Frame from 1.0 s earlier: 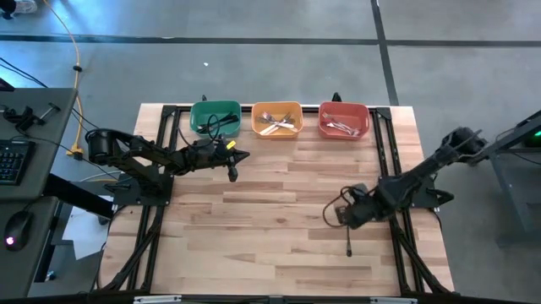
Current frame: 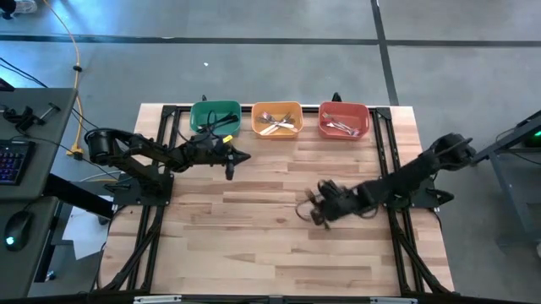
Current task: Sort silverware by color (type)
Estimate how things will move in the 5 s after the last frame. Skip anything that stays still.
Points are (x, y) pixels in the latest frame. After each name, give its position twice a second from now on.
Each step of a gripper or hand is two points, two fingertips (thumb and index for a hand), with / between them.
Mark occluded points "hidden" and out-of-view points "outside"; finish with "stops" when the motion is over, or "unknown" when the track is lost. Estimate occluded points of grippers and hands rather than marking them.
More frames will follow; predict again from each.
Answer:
black plastic fork: (324, 215) (280, 162) (279, 160) (279, 160) (267, 151) (236, 130) (217, 119) stops
robot's left gripper: (251, 157)/(251, 157) (261, 162)/(261, 165) (276, 160)/(274, 169) (284, 166)/(284, 168) (279, 158)/(279, 158) (223, 125)/(223, 125) (212, 116)/(212, 116) (212, 117)/(214, 119) (237, 125)/(237, 125) (243, 149)/(243, 149) (227, 152)/(227, 152)
robot's right gripper: (316, 206)/(316, 206) (279, 162)/(279, 162) (279, 159)/(279, 159) (279, 159)/(279, 159) (280, 154)/(280, 148) (289, 146)/(290, 145) (292, 147)/(292, 147) (296, 143)/(296, 143) (304, 149)/(304, 149) (319, 156)/(319, 156) (331, 154)/(331, 154)

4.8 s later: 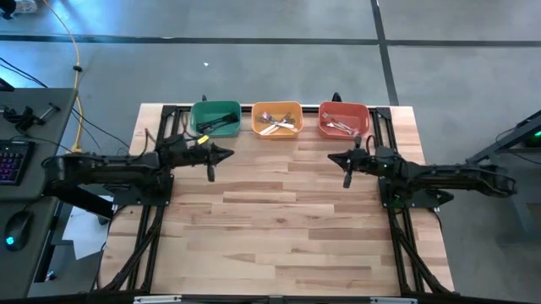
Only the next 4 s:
human hand: outside outside outside outside outside (29, 246)/(5, 220) (29, 243)/(10, 219) (30, 238)/(17, 218) (30, 235)/(23, 216)
robot's left gripper: (234, 152)/(234, 152) (222, 154)/(222, 154) (212, 153)/(212, 153) (213, 155)/(213, 155) stops
robot's right gripper: (327, 156)/(327, 156) (336, 153)/(336, 153) (340, 152)/(340, 152) (342, 148)/(342, 148) stops

